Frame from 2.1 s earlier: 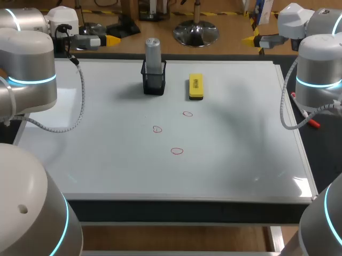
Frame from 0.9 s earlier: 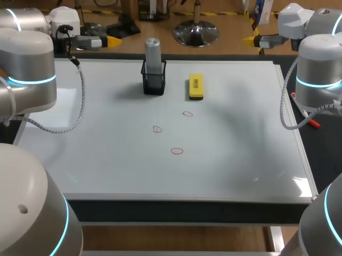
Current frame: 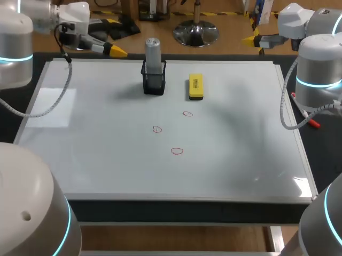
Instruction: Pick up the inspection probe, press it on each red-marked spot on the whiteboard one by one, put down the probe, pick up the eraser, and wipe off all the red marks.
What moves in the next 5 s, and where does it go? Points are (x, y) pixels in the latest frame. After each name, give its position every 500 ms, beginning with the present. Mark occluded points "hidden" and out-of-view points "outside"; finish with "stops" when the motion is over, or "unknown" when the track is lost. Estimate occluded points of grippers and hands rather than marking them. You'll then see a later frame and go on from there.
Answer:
gray cylindrical inspection probe: (154, 64) (154, 64) (154, 64) (154, 64) (154, 64) (154, 62) (154, 59) (152, 50) (149, 40) (137, 35) (116, 37)
robot's left gripper: (124, 38) (138, 45) (148, 50) (157, 51) (162, 50) (162, 51) (162, 48) (160, 41) (158, 29) (146, 19) (122, 24)

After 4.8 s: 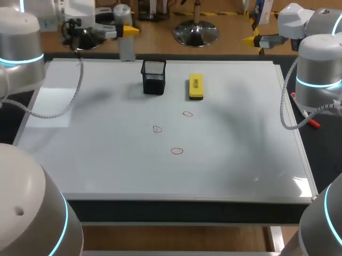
gray cylindrical inspection probe: (125, 33) (102, 44) (90, 51) (87, 54) stops
robot's left gripper: (132, 21) (107, 31) (94, 39) stops
robot's right gripper: (259, 29) (259, 29) (259, 29) (259, 29) (248, 35) (231, 40) (226, 44) (225, 42) (215, 55) (205, 72) (199, 82)

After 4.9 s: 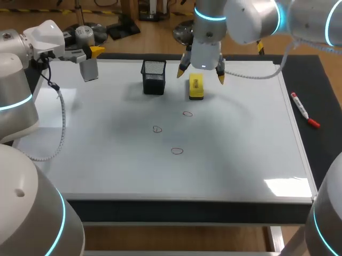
gray cylindrical inspection probe: (87, 54) (87, 54) (87, 54) (87, 54) (87, 54) (87, 54) (87, 54) (92, 57) (113, 76) (134, 91) (147, 101)
yellow whiteboard eraser: (196, 86) (196, 86) (198, 86) (211, 82) (237, 85) (256, 94) (261, 97) stops
robot's left gripper: (93, 40) (93, 40) (93, 40) (93, 40) (93, 40) (93, 40) (93, 40) (99, 44) (119, 65) (142, 79) (155, 92)
robot's right gripper: (200, 81) (197, 86) (196, 87) (209, 81) (235, 83) (257, 95) (260, 96) stops

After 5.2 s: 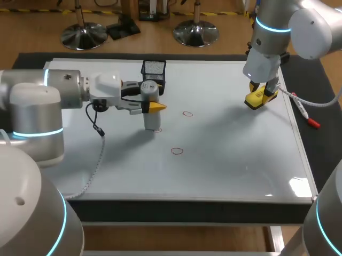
gray cylindrical inspection probe: (151, 106) (155, 108) (156, 109) (156, 109) (150, 107) (128, 109) (105, 110) (80, 116) (67, 121) (64, 122) (64, 122)
yellow whiteboard eraser: (261, 97) (261, 97) (261, 97) (261, 97) (261, 97) (261, 97) (261, 97) (261, 97) (261, 97) (258, 97) (248, 98)
robot's left gripper: (159, 95) (163, 97) (164, 99) (164, 99) (159, 96) (139, 96) (111, 98) (86, 102) (69, 107) stops

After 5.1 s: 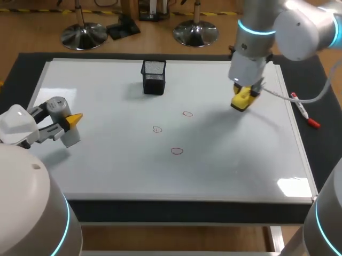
yellow whiteboard eraser: (245, 98) (214, 106) (192, 112) (170, 119) (148, 125) (147, 126) (153, 126) (163, 124) (178, 117) (205, 101) (240, 102)
robot's right gripper: (245, 98) (214, 105) (181, 118) (162, 124) (148, 126) (146, 127) (154, 127) (165, 126) (173, 117) (204, 101) (239, 101)

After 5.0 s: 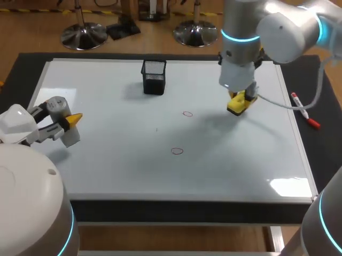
gray cylindrical inspection probe: (64, 122) (64, 122) (64, 122) (66, 121) (80, 116) (110, 109) (142, 106) (164, 96) (181, 92) (185, 92) (185, 92)
yellow whiteboard eraser: (242, 102) (260, 107) (263, 109) stops
robot's left gripper: (68, 107) (68, 107) (68, 107) (68, 107) (85, 102) (116, 96) (150, 94) (173, 85) (191, 82) (194, 82) (195, 83)
robot's right gripper: (241, 102) (259, 107) (262, 108) stops

